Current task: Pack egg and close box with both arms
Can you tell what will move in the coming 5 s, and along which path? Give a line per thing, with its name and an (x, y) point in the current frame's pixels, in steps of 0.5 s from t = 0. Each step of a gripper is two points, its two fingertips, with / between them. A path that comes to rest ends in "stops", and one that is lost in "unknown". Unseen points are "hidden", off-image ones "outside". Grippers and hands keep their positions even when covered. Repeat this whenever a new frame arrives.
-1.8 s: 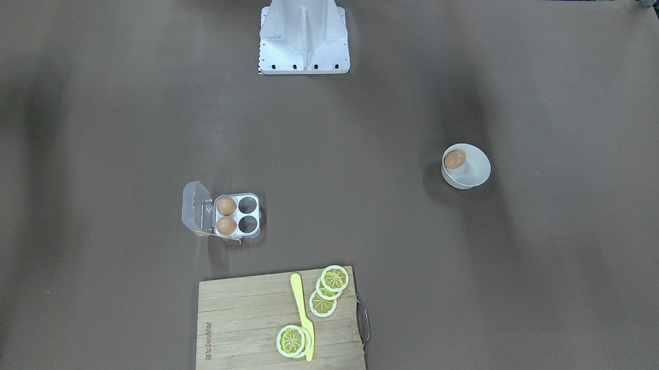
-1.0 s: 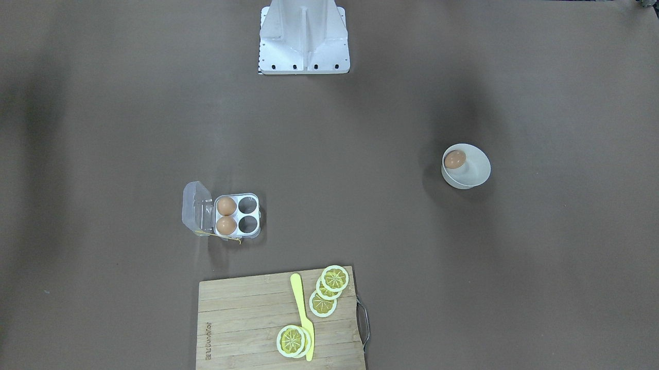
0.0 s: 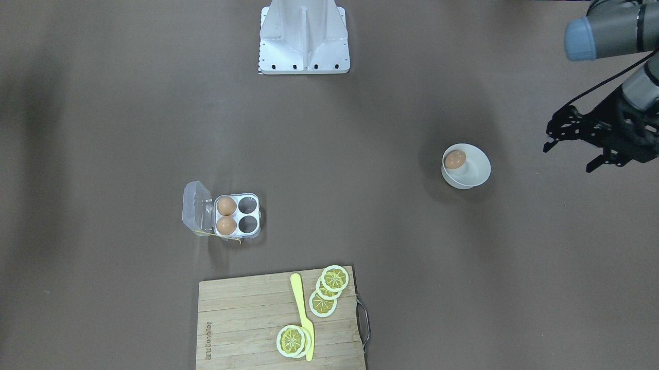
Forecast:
robot's left gripper: (585, 169)/(545, 151) (531, 170)/(496, 150) (494, 162)/(467, 141) (481, 158)/(458, 139) (478, 158)/(457, 140) (473, 162)/(452, 144) (473, 164)/(452, 147) (473, 165)/(454, 150) (472, 166)/(455, 153) (470, 168)/(452, 154) (467, 168)/(451, 155)

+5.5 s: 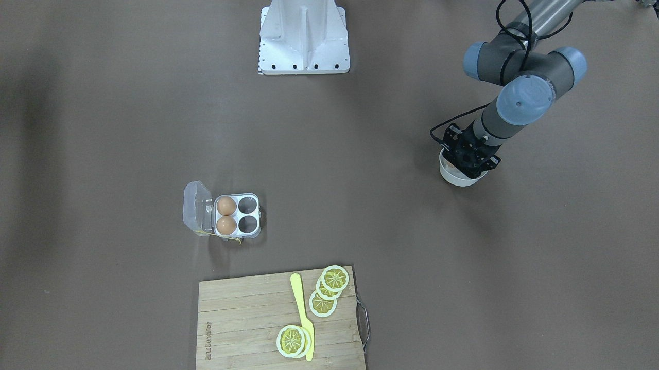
brown egg: (454, 163) (454, 164) (455, 162) (451, 157) (427, 164) (396, 171) (346, 176) (305, 179) (282, 181) (259, 183) (254, 188)
robot's left gripper: (465, 167)/(449, 154) (465, 167)/(450, 155) (463, 165)/(449, 154) (467, 162)/(453, 149) (448, 168)/(432, 156) (408, 182)/(390, 169) (360, 191)/(343, 179) (303, 182)/(286, 170) (270, 182)/(252, 170) (265, 188)/(247, 177) (266, 200)/(247, 189)

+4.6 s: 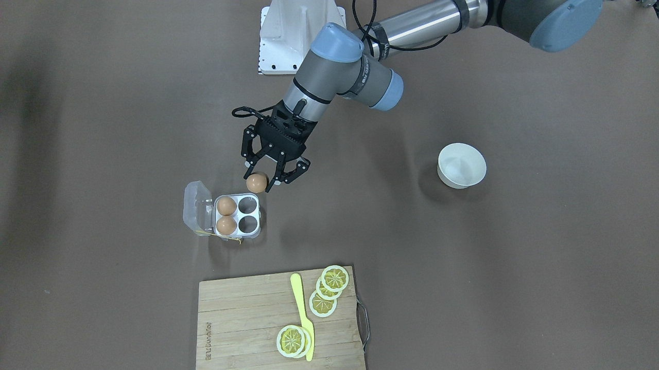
brown egg: (256, 183) (253, 189) (250, 194) (247, 200) stops
robot's left gripper: (266, 190)/(248, 178) (266, 201)/(247, 190) (264, 205)/(245, 195) (258, 207)/(240, 198) (258, 208)/(239, 200) (258, 208)/(240, 200) (253, 204)/(234, 196) (250, 203)/(232, 194) (253, 203)/(229, 192) (268, 208)/(243, 195) (331, 218)/(305, 204)

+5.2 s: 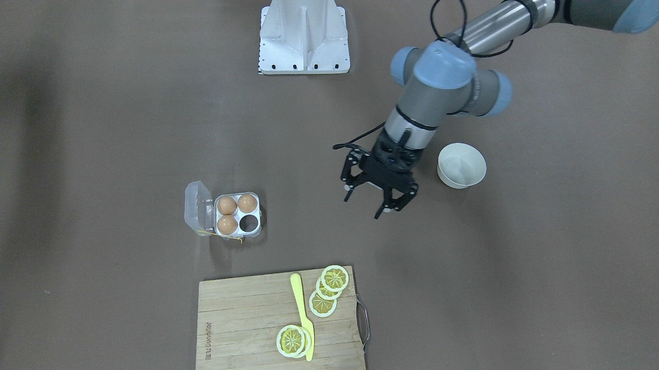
robot's left gripper: (379, 216)/(351, 201) (516, 217)/(487, 199) (635, 212)/(600, 195) outside/(646, 183) outside/(654, 178) outside/(656, 178) outside outside outside outside outside
robot's right gripper: outside outside outside (81, 128)/(37, 148) (138, 145)/(103, 163) (155, 169)/(125, 185) (156, 204)/(135, 215) (182, 211)/(163, 221) (211, 204)/(193, 213) (223, 201)/(204, 211) (180, 203)/(143, 221)

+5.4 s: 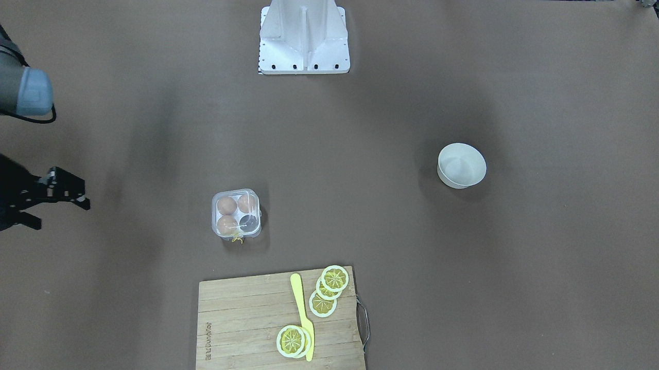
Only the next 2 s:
robot's right gripper: (88, 207)/(44, 225) outside outside outside outside

